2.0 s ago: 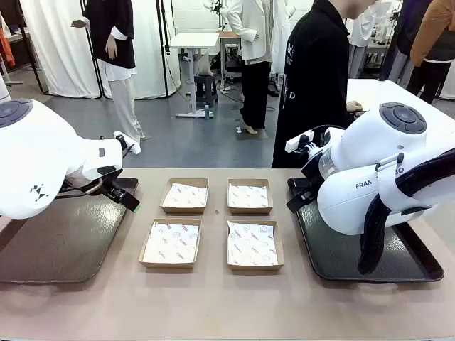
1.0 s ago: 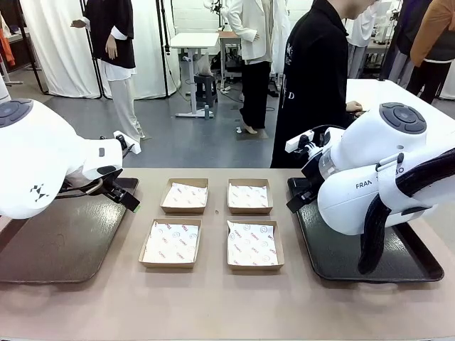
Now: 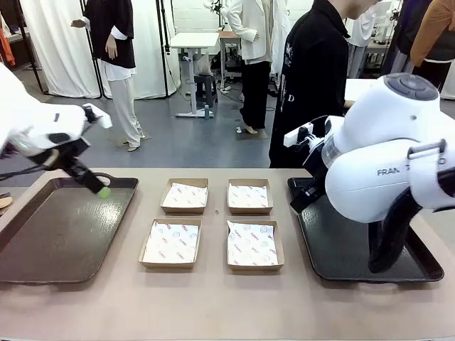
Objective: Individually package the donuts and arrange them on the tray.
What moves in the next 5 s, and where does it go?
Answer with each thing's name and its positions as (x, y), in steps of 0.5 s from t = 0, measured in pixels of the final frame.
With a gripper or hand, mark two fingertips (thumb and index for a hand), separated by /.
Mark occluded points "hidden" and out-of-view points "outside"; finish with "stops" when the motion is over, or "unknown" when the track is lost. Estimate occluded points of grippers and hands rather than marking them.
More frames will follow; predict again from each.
small black serving tray: hidden hidden hidden (333, 121) (303, 123) (263, 127) (228, 131) (224, 140) (217, 147) (208, 151) (213, 148)
dark donut with white drizzle: hidden hidden hidden (315, 114) (281, 114) (244, 116) (211, 118) (207, 126) (200, 131) (190, 136) (195, 133)
chocolate donut with sprinkles: hidden hidden hidden (325, 110) (301, 112) (269, 116) (240, 119) (240, 127) (234, 133) (225, 137) (229, 134)
red glazed donut: hidden hidden hidden (337, 120) (296, 124) (250, 128) (211, 132) (203, 141) (195, 149) (186, 153) (192, 150)
yellow glazed donut: hidden hidden hidden (346, 115) (317, 121) (279, 127) (243, 133) (240, 142) (234, 149) (226, 153) (231, 150)
hand on the left: (354, 108)/(358, 109) outside outside (319, 124)/(317, 130) (271, 122)/(266, 127) (226, 122)/(219, 128) (189, 123)/(180, 128) (182, 130)/(174, 134) (173, 135)/(164, 138) (163, 140)/(153, 144) (168, 138)/(159, 141)
hand on the right: outside outside outside outside (323, 115)/(330, 115) (295, 124)/(303, 123) (268, 128)/(276, 128) (270, 138)/(279, 138) (266, 145)/(275, 145) (258, 147)/(267, 147) (261, 144)/(270, 144)
robot's left gripper: (107, 194)/(86, 177) (35, 209)/(20, 190) (33, 210)/(19, 192) (24, 165)/(23, 182) outside outside outside stops
robot's right gripper: (320, 192)/(295, 209) (335, 196)/(306, 217) (336, 196)/(306, 216) (345, 176)/(328, 169) (379, 176)/(396, 148) (407, 208)/(423, 179) (418, 214)/(430, 185) stops

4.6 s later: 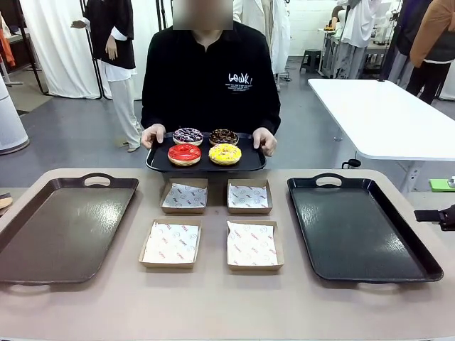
small black serving tray: (206, 152) (215, 147) (224, 142) (233, 137) (225, 134) (226, 134) stops
dark donut with white drizzle: (188, 136) (196, 132) (206, 128) (214, 123) (207, 121) (207, 121) (207, 119) (208, 118) stops
chocolate donut with sprinkles: (223, 138) (231, 133) (239, 129) (247, 124) (239, 122) (239, 122) (239, 121) stops
red glazed donut: (184, 154) (194, 149) (204, 144) (213, 138) (206, 135) (206, 135) (206, 132) stops
yellow glazed donut: (225, 154) (233, 149) (242, 144) (249, 138) (242, 136) (242, 135) (242, 133) stops
hand on the left: (161, 141)/(151, 145) (170, 137)/(161, 141) (180, 132)/(171, 136) (190, 128)/(181, 131) (182, 127)/(174, 130) (182, 127)/(174, 131) (183, 127)/(174, 130) (184, 126)/(176, 129) (186, 126)/(177, 129) stops
hand on the right: (256, 147)/(265, 148) (262, 143)/(271, 143) (269, 138)/(279, 139) (276, 132)/(285, 134) (268, 130)/(278, 133) (263, 132)/(276, 133) (266, 130)/(276, 132) (269, 128)/(276, 131) stops
robot's left gripper: outside outside outside outside (73, 100)/(49, 122) (143, 161)/(111, 164) (165, 188)/(134, 185) (176, 191)/(147, 189) (174, 189)/(145, 187) (175, 187)/(147, 185) (179, 189)/(152, 187)

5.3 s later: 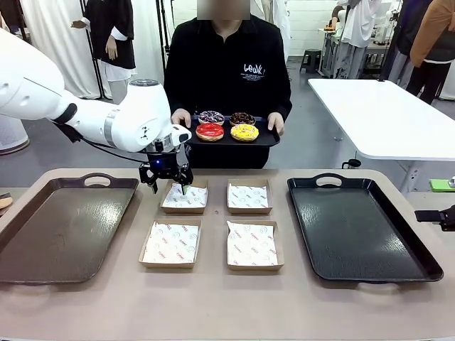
small black serving tray: (228, 131) (228, 131) (228, 130) (228, 129) (227, 127) (227, 124) (231, 126) (232, 127) (234, 126) (239, 125) (245, 126)
dark donut with white drizzle: (211, 119) (212, 118) (212, 117) (211, 115) (211, 113) (210, 111) (212, 113) (211, 108) (200, 111) (183, 132) (175, 147)
chocolate donut with sprinkles: (242, 120) (242, 120) (242, 118) (242, 117) (242, 115) (242, 112) (244, 114) (246, 115) (249, 115) (254, 115) (260, 116)
red glazed donut: (210, 131) (210, 131) (209, 130) (209, 129) (208, 127) (208, 124) (211, 126) (213, 128) (215, 127) (220, 125) (227, 126)
yellow glazed donut: (245, 132) (245, 132) (244, 131) (244, 130) (244, 128) (244, 124) (247, 126) (248, 128) (250, 128) (255, 127) (262, 128)
paper-lined cardboard box: (185, 195) (185, 195) (184, 194) (182, 193) (179, 186) (167, 158) (168, 150) stops
hand on the left: (188, 127)/(179, 129) (189, 126)/(180, 128) (189, 124)/(180, 127) (189, 122)/(180, 125) (188, 118)/(179, 123) (183, 107)/(173, 118) (208, 112)/(212, 116) (217, 108)/(226, 108) (210, 110)/(218, 110) (201, 121)/(205, 124) (204, 121)/(196, 124)
hand on the right: (270, 129)/(278, 131) (270, 129)/(278, 130) (270, 127)/(278, 129) (270, 125)/(278, 128) (270, 122)/(278, 126) (272, 117)/(278, 124) (274, 118)/(281, 125) (275, 120)/(282, 127) (278, 121)/(285, 128) (283, 121)/(290, 129) (290, 122)/(296, 130)
robot's left gripper: (184, 193)/(156, 192) (171, 192)/(164, 192) (167, 192)/(165, 192) (165, 191)/(165, 191) (159, 178)/(159, 178) (146, 149)/(146, 149) (147, 135)/(146, 135) stops

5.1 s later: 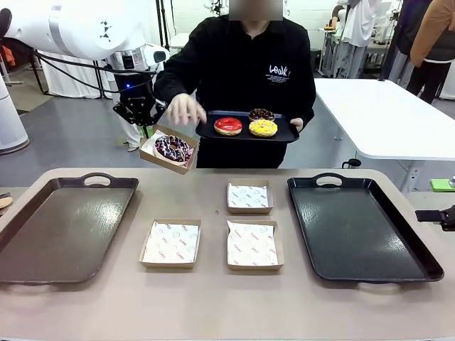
small black serving tray: (247, 126) (237, 129) (227, 131) (221, 133) (219, 131) (226, 128) (233, 124) (232, 123) stops
dark donut with white drizzle: (173, 150) (171, 150) (168, 149) (136, 153) (114, 170) (112, 173) (111, 175) (107, 176) (95, 178) (95, 181) (97, 182)
chocolate donut with sprinkles: (262, 116) (251, 118) (240, 119) (235, 121) (232, 119) (239, 116) (246, 114) stops
red glazed donut: (228, 126) (218, 129) (208, 131) (201, 133) (199, 130) (206, 126) (213, 123) (212, 121) stops
yellow glazed donut: (263, 128) (253, 129) (243, 131) (238, 131) (236, 129) (243, 126) (250, 123) (248, 122) stops
paper-lined cardboard box: (169, 149) (167, 149) (165, 148) (130, 151) (107, 168) (106, 170) (105, 173) (102, 174) (89, 176) (89, 179) (91, 180)
hand on the left: (205, 121)/(195, 124) (194, 123)/(184, 126) (183, 125)/(174, 129) (178, 129)/(168, 134) (177, 126)/(166, 131) (185, 123)/(174, 128) (192, 119)/(181, 124) (192, 118)/(180, 123) stops
hand on the right: (291, 122)/(297, 130) (280, 123)/(286, 130) (269, 123)/(276, 129) (264, 124)/(271, 131) (262, 121)/(269, 128) (268, 118)/(276, 125) (275, 115)/(283, 123) (273, 115)/(282, 123) (271, 114)/(281, 122) stops
robot's left gripper: (148, 136)/(148, 136) (148, 136)/(148, 136) (145, 135)/(145, 135) (109, 140)/(109, 140) (87, 159)/(86, 159) (85, 162)/(84, 162) (84, 162)/(84, 162) (81, 165)/(81, 165) (68, 165)/(67, 165) (71, 168)/(71, 168) (72, 169)/(72, 169)
robot's right gripper: (418, 215)/(430, 186) (418, 215)/(430, 186) (409, 207)/(416, 178) (355, 161)/(341, 135) (323, 169)/(300, 153) (317, 172)/(292, 156) (316, 173)/(291, 158) (316, 179)/(288, 167) (297, 178)/(267, 170) (277, 188)/(249, 183) (277, 188)/(249, 183)

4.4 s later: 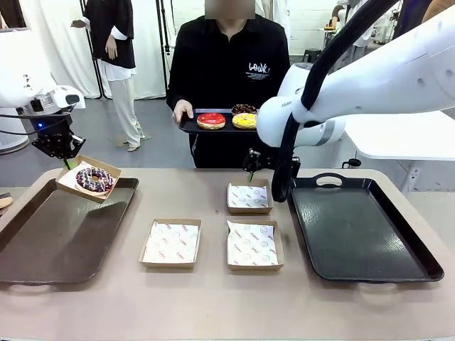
dark donut with white drizzle: (95, 181) (96, 182) (98, 183) (99, 185) (97, 188) (96, 191) (97, 193) stops
paper-lined cardboard box: (88, 179) (90, 180) (93, 181) (94, 183) (92, 186) (91, 189) (92, 192) stops
paper-lined cardboard box: (250, 196) (250, 196) (250, 196) (250, 196) (250, 196) (250, 196) (250, 196) (250, 196) (248, 196) (248, 196) (251, 173)
hand on the left: (191, 117)/(179, 121) (191, 117)/(179, 120) (191, 116)/(179, 120) (191, 116)/(178, 119) (191, 116)/(178, 120) (191, 117)/(178, 120) (191, 117)/(178, 120) (191, 117)/(178, 121) (191, 117)/(178, 121) (191, 117)/(178, 120) (197, 101)/(186, 107)
robot's left gripper: (70, 168)/(70, 168) (72, 169)/(72, 169) (72, 169)/(72, 169) (75, 173)/(75, 173) (70, 177)/(70, 177) (73, 178)/(72, 178) (76, 182)/(75, 182) (85, 182)/(65, 181) (87, 181)/(61, 180) (88, 179)/(59, 178) (80, 169)/(52, 177)
robot's right gripper: (279, 186)/(250, 181) (277, 188)/(249, 183) (278, 189)/(250, 184) (284, 196)/(256, 193) (279, 194)/(251, 192) (281, 194)/(254, 192) (281, 194)/(254, 192) (269, 197)/(265, 196) (271, 197)/(263, 197) (267, 196)/(267, 196) (269, 181)/(268, 181)

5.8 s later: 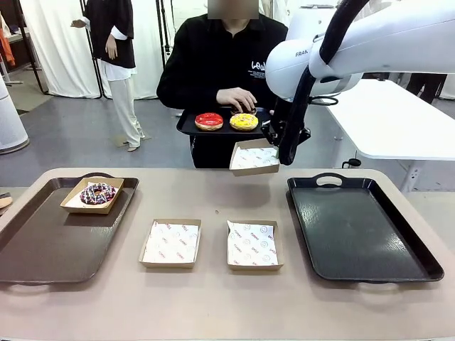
small black serving tray: (227, 122) (227, 124) (230, 124) (232, 126) (233, 128) (228, 129) (218, 130) (216, 130) (221, 129) (229, 128) (235, 127)
chocolate donut with sprinkles: (243, 111) (242, 112) (235, 94) (242, 138) (247, 155) (248, 156) (248, 156) (250, 155) (274, 153) (319, 158) (339, 172)
red glazed donut: (208, 121) (208, 124) (211, 124) (213, 126) (214, 129) (209, 129) (199, 130) (197, 130) (202, 129) (210, 127) (215, 126)
yellow glazed donut: (244, 121) (244, 124) (246, 124) (248, 125) (250, 127) (245, 128) (235, 129) (234, 129) (238, 128) (246, 126) (251, 126)
paper-lined cardboard box: (255, 157) (252, 154) (251, 155) (251, 155) (250, 156) (250, 156) (250, 156) (253, 156) (279, 152) (327, 157) (347, 170)
hand on the left: (246, 107)/(256, 102) (247, 112)/(257, 112) (240, 93)/(250, 92) (249, 131)/(256, 137) (248, 137)/(245, 151) (184, 118)/(175, 129) (172, 126)/(166, 130) (169, 126)/(163, 131) (173, 126)/(168, 130) (182, 123)/(176, 128) (186, 122)/(181, 127)
hand on the right: (270, 112)/(278, 120) outside outside outside outside outside outside outside outside (272, 116)/(281, 125) (277, 116)/(286, 125)
robot's left gripper: outside outside outside outside outside outside outside outside outside (36, 125)/(16, 147) (103, 163)/(74, 173)
robot's right gripper: (280, 157)/(279, 156) (277, 154)/(277, 154) (275, 154)/(275, 154) (275, 154)/(275, 154) (275, 154)/(275, 154) (275, 154)/(275, 154) (275, 154)/(275, 154) (275, 154)/(275, 154) (301, 146)/(301, 146) (357, 158)/(357, 158) (368, 174)/(368, 174)

